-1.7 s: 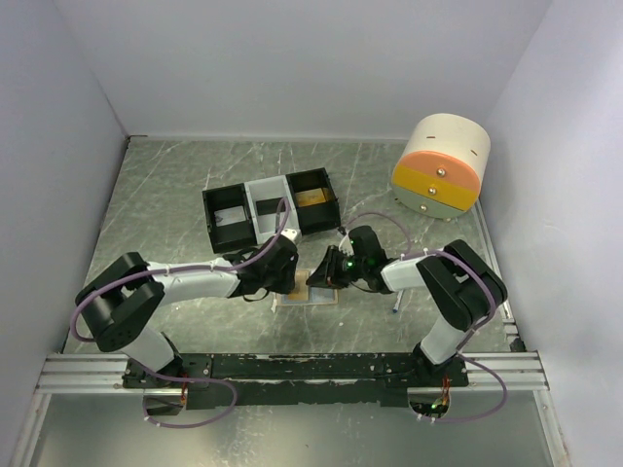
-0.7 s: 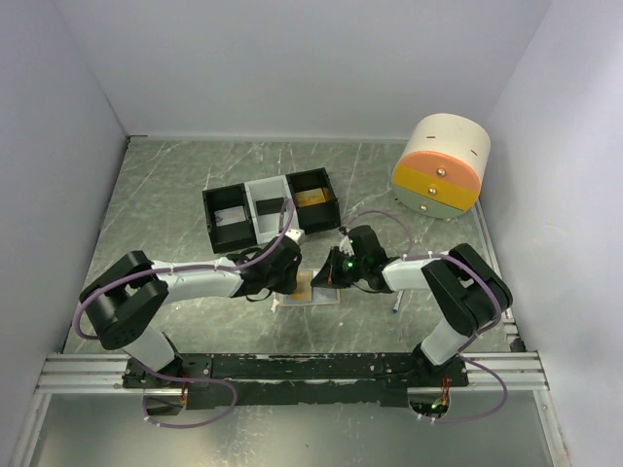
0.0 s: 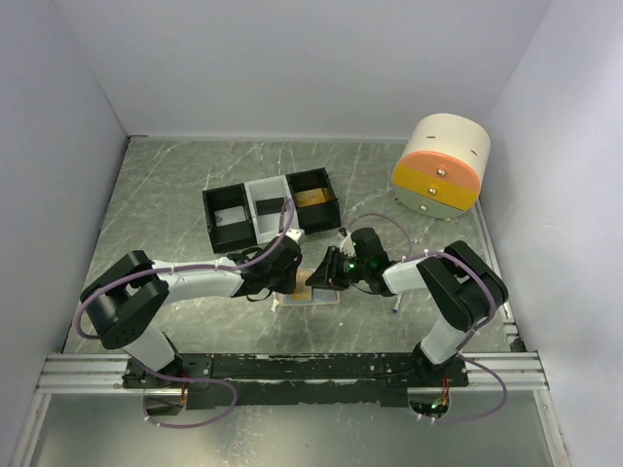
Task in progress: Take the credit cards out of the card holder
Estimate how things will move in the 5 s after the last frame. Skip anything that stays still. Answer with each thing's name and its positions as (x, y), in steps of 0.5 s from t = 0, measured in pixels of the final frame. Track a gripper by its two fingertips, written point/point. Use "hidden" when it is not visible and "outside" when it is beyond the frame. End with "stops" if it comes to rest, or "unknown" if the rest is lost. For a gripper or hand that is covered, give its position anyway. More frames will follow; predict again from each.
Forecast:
robot's right gripper: (306, 283)/(311, 285) (311, 283)/(312, 283) (314, 280)/(316, 281) (309, 283)/(311, 284) (317, 282)/(317, 282) (314, 282)/(317, 284) (309, 284)/(312, 286) (315, 284)/(316, 284) (316, 283)/(318, 284) (315, 284)/(316, 284) (322, 283)/(322, 283)

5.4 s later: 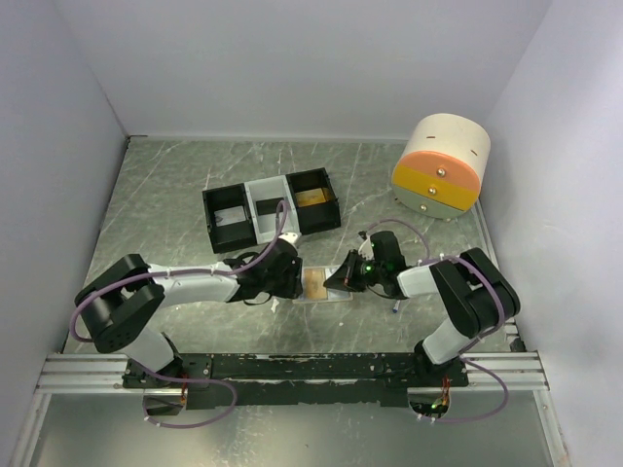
tan card holder with clear sleeves: (322, 283) (325, 283) (329, 283) (332, 283) (332, 283) (332, 283) (332, 283) (334, 283) (338, 282) stops
gold credit card: (315, 283) (319, 282) (323, 282) (325, 282) (325, 282) (325, 282) (325, 282) (328, 281) (331, 280) stops
robot's left gripper: (291, 288)/(303, 290) (309, 285)/(318, 288) (307, 284)/(313, 285) (304, 285)/(308, 286) (300, 284)/(309, 286) (318, 281)/(325, 283) (313, 282)/(319, 284) (313, 283)/(317, 284) stops
robot's right gripper: (325, 284)/(326, 284) (328, 283)/(329, 284) (331, 284)/(332, 284) (339, 283)/(340, 283) (337, 282)/(339, 284) (333, 281)/(336, 283) (332, 281)/(334, 282) (332, 281)/(333, 282) (331, 281)/(332, 282) (343, 280)/(344, 280) (349, 279)/(350, 279)

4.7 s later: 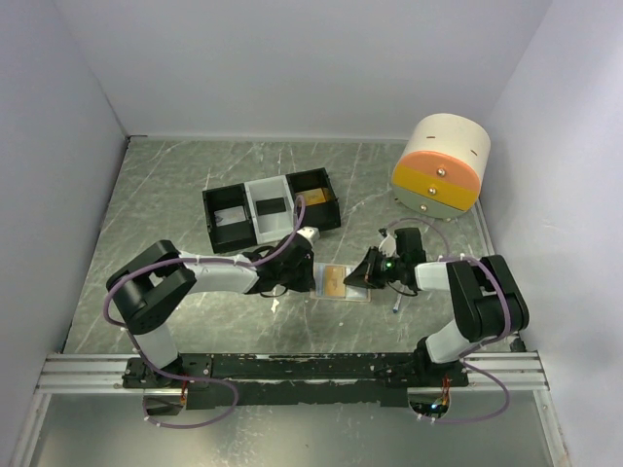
gold credit card: (334, 281) (334, 281) (334, 281) (335, 281) (337, 281) (343, 281) (348, 282) (346, 283) (324, 289) (330, 283) (333, 281)
robot's left gripper: (312, 285)/(314, 285) (311, 284)/(316, 285) (325, 272)/(334, 275) (324, 281)/(327, 282) (323, 281)/(325, 281) (321, 282)/(322, 282) (321, 282)/(322, 282) (308, 284)/(315, 285) (306, 271)/(315, 273) (314, 286)/(322, 288) (326, 284)/(332, 286)
robot's right gripper: (346, 281)/(346, 281) (346, 279)/(348, 280) (342, 277)/(346, 280) (341, 278)/(343, 280) (344, 280)/(344, 280) (352, 280)/(352, 281) (359, 281)/(359, 282) (356, 282)/(357, 282) (331, 286)/(332, 287) (342, 278)/(343, 278) (342, 280)/(342, 280)

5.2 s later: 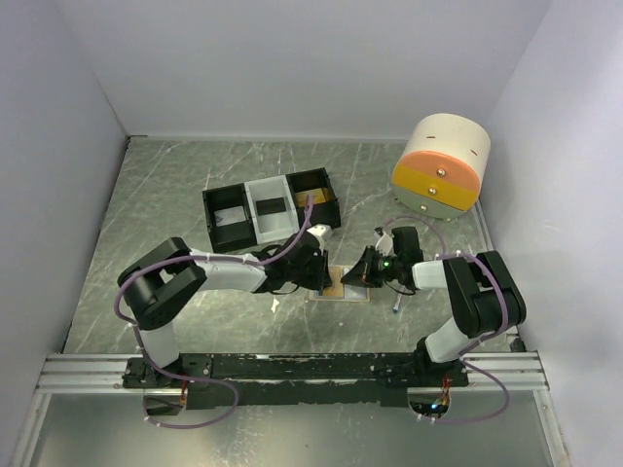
tan card holder with clear sleeves: (340, 283) (339, 284) (339, 284) (340, 284) (340, 284) (340, 284) (340, 284) (340, 284) (333, 287) (323, 290) (320, 290)
gold credit card: (333, 281) (333, 282) (333, 282) (334, 282) (337, 282) (342, 280) (341, 281) (350, 274) (344, 275) (331, 277) (331, 239)
robot's left gripper: (327, 283)/(332, 284) (324, 282)/(329, 283) (324, 282)/(329, 284) (325, 283)/(327, 284) (325, 283)/(327, 284) (326, 283)/(328, 284) (327, 283)/(330, 284) (324, 284)/(327, 285) (310, 287)/(319, 289) (281, 275)/(304, 279) (236, 258)/(265, 256)
robot's right gripper: (342, 280)/(342, 281) (342, 281)/(342, 281) (342, 281)/(343, 281) (339, 281)/(341, 283) (347, 278)/(348, 278) (348, 279)/(350, 280) (342, 280)/(343, 282) (349, 274)/(350, 274) (352, 278)/(353, 278) (331, 279)/(331, 279) (332, 241)/(333, 241)

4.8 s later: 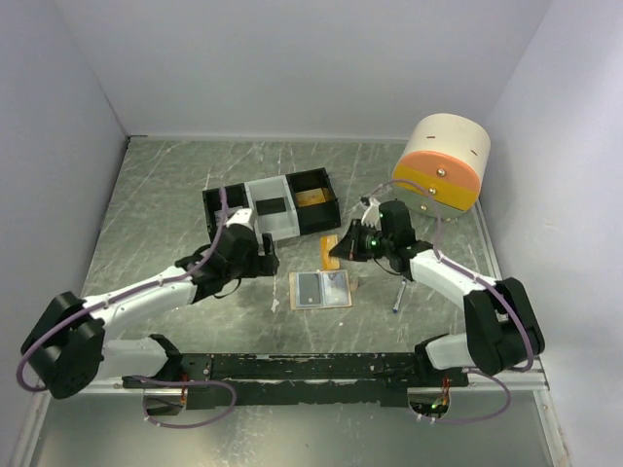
gold credit card: (330, 252) (332, 225) (318, 202) (306, 201) (310, 202) hidden hidden hidden hidden (305, 200) (306, 200)
robot's left gripper: (250, 263)/(278, 262) (216, 249)/(245, 243) (195, 222)/(227, 218) (181, 234)/(216, 231) (177, 235)/(211, 231) (177, 236)/(211, 232) (177, 237)/(211, 233) (178, 237)/(212, 234) (179, 238)/(212, 235) (183, 239)/(216, 237) (217, 235)/(245, 238)
robot's right gripper: (330, 253)/(331, 253) (333, 227)/(333, 226) (325, 207)/(326, 206) (317, 199)/(318, 198) (317, 213)/(317, 211) (315, 196)/(315, 195) (310, 195)/(310, 195) (309, 197)/(310, 190) (307, 211)/(309, 192) (309, 192)/(320, 172) (332, 214)/(349, 210)

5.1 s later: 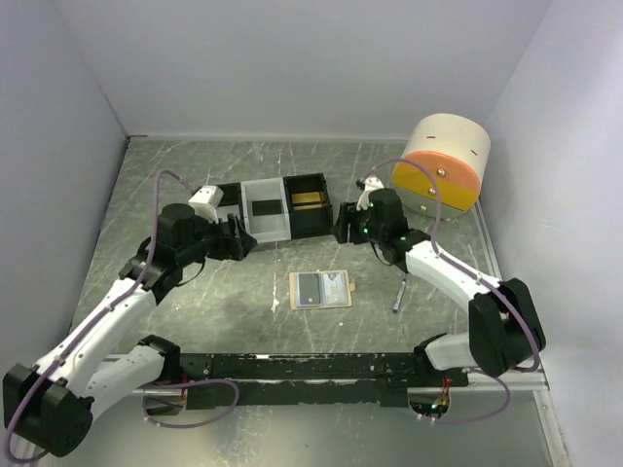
robot's left gripper: (231, 238)/(256, 241) (296, 270)/(312, 276) (312, 286)/(324, 288) (317, 285)/(328, 287) (316, 283)/(325, 284) (317, 287)/(327, 288) (316, 292)/(325, 291) (320, 293)/(325, 292) (321, 293)/(321, 293) stops
robot's right gripper: (333, 230)/(349, 228) (335, 276)/(346, 277) (339, 283)/(346, 284) (341, 282)/(348, 283) (339, 286)/(344, 287) (339, 285)/(342, 286) stops

